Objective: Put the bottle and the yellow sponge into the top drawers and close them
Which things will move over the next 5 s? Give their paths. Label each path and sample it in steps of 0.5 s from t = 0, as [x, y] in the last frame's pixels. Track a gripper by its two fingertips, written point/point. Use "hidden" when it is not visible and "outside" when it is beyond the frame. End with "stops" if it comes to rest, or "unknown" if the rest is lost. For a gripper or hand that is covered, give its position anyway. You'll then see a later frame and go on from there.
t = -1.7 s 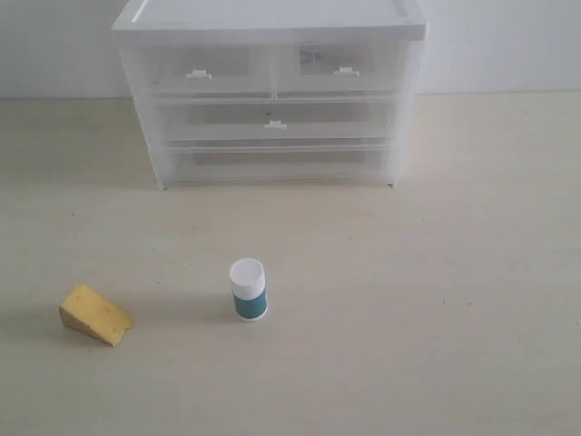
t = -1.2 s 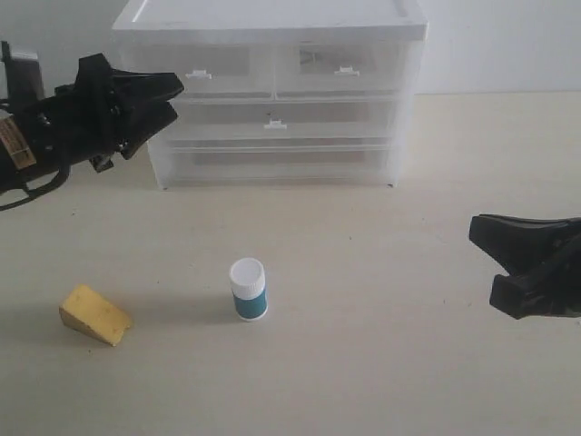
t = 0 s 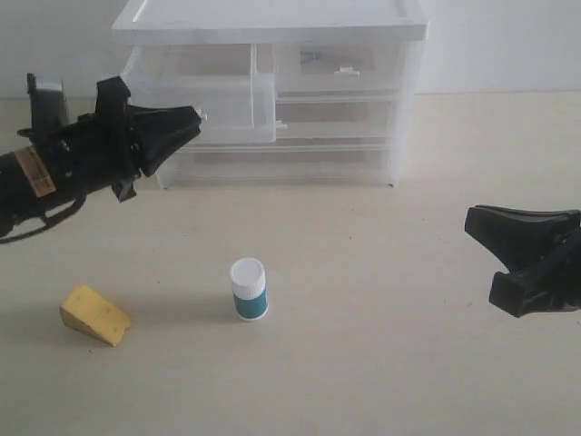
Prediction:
yellow sponge wedge: [94, 315] [94, 315] [94, 315] [95, 235] [96, 155] [111, 96] [175, 121] [163, 156] [159, 130] [159, 108] [165, 93]
small clear plastic drawer: [197, 94] [185, 120] [185, 120] [185, 120] [185, 120] [185, 120] [185, 120] [182, 124] [183, 118] [185, 111] [189, 100]
robot's left gripper: [196, 86]/[197, 82] [189, 160]/[200, 140] [152, 202]/[154, 203] outside stops
robot's right gripper: [479, 217]/[479, 217] [479, 215]/[479, 215] [345, 279]/[345, 278] [38, 372]/[108, 285] [88, 321]/[113, 288] [110, 69]/[153, 42] [131, 110]/[200, 77] [139, 111]/[148, 104] [150, 167]/[156, 160] [186, 128]/[191, 122] [151, 175]/[156, 168]

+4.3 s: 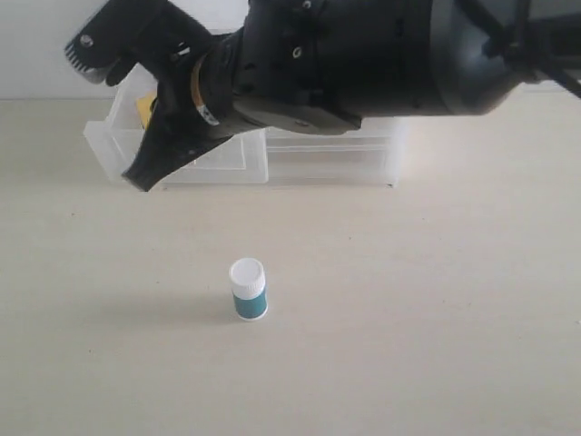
yellow sponge wedge: [156, 114] [162, 99] [168, 84] [172, 69] [179, 65] stops
white bottle with teal label: [248, 289] [248, 289] [248, 289] [248, 289] [248, 289] [248, 289] [248, 289] [248, 289] [246, 290] [221, 302] [196, 314]
small clear plastic drawer: [183, 115] [187, 104] [191, 93] [196, 81] [201, 73] stops
small clear plastic drawer: hidden hidden hidden [339, 68] [339, 68] [339, 68] [339, 68] [347, 86] [356, 119] stops
robot's right gripper: [171, 120]/[176, 114] [128, 190]/[133, 182] [195, 127]/[200, 121] [197, 76]/[202, 70] [222, 64]/[222, 64] [371, 88]/[382, 93] [358, 64]/[357, 100] [339, 78]/[338, 80] [345, 183]/[347, 189] [238, 312]/[286, 273] [234, 312]/[261, 277]

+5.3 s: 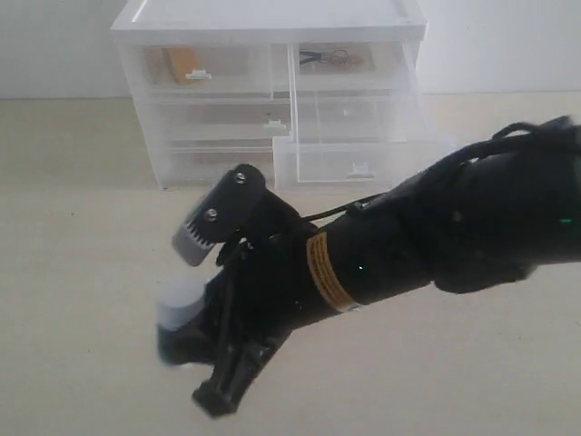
white bottle with teal label: [181, 322] hidden [345, 105] [349, 129] [363, 151] [357, 157] [344, 159] [334, 160] [332, 159] [324, 133] [330, 103]
small clear plastic drawer: [359, 121] [359, 121] [359, 121] [359, 121] [359, 121] [359, 121] [359, 121] [359, 121] [359, 121] [350, 105] [350, 92]
robot's right gripper: [172, 345]/[196, 308] [337, 44]/outside [365, 118]/[364, 77] [355, 113]/[356, 47] [382, 40]/[386, 30] [365, 144]/[365, 144] [365, 135]/[365, 135] [376, 102]/[376, 101] [351, 190]/[351, 190] [341, 141]/[341, 141] [360, 103]/[360, 103]

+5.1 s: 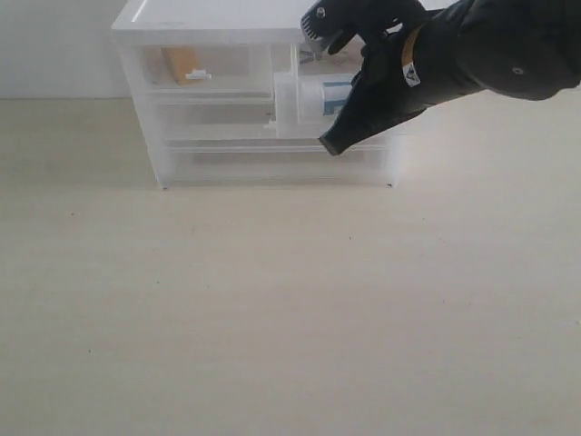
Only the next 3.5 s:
white bottle with teal label: [330, 99] [325, 71] [326, 65] stops
small clear plastic drawer: [350, 90] [343, 73] [339, 68] stops
robot's right gripper: [358, 102]/[358, 102] [333, 68]/[333, 68] [393, 58]/[393, 58] [571, 230]/[571, 230] outside outside stops

